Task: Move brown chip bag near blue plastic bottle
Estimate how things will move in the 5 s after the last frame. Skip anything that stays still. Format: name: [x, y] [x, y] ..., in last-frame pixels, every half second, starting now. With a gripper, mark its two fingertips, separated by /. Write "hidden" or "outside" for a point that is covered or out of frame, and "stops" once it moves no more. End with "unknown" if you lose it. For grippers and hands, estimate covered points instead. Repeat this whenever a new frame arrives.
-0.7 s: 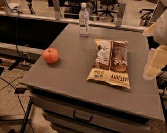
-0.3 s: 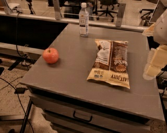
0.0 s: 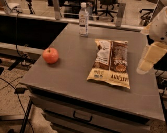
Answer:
brown chip bag: [111, 63] [111, 63] [111, 63] [111, 63] [110, 62] [110, 61] [111, 60] [114, 55] [118, 43] [120, 35] [114, 34]
robot gripper: [141, 72]/[141, 32] [124, 69]/[136, 38] [114, 70]/[129, 45] [108, 72]/[123, 52] [108, 72]/[119, 58] [107, 71]/[115, 64] [109, 68]/[115, 64] [113, 62]/[118, 58] [119, 49]/[123, 45] [120, 39]/[124, 36] [115, 36]/[118, 33]

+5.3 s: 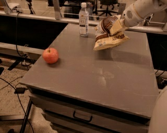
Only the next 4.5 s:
brown chip bag: [110, 34] [106, 34] [103, 34] [101, 34] [99, 34] [99, 35] stops
robot gripper: [111, 34]/[114, 31] [108, 34]/[111, 31] [105, 33]/[108, 31] [102, 34]/[106, 31] [100, 33]/[106, 31] [97, 32]/[107, 30] [94, 31]/[108, 30] [96, 24]/[109, 25] [98, 16]/[111, 21] [104, 7]/[114, 11]

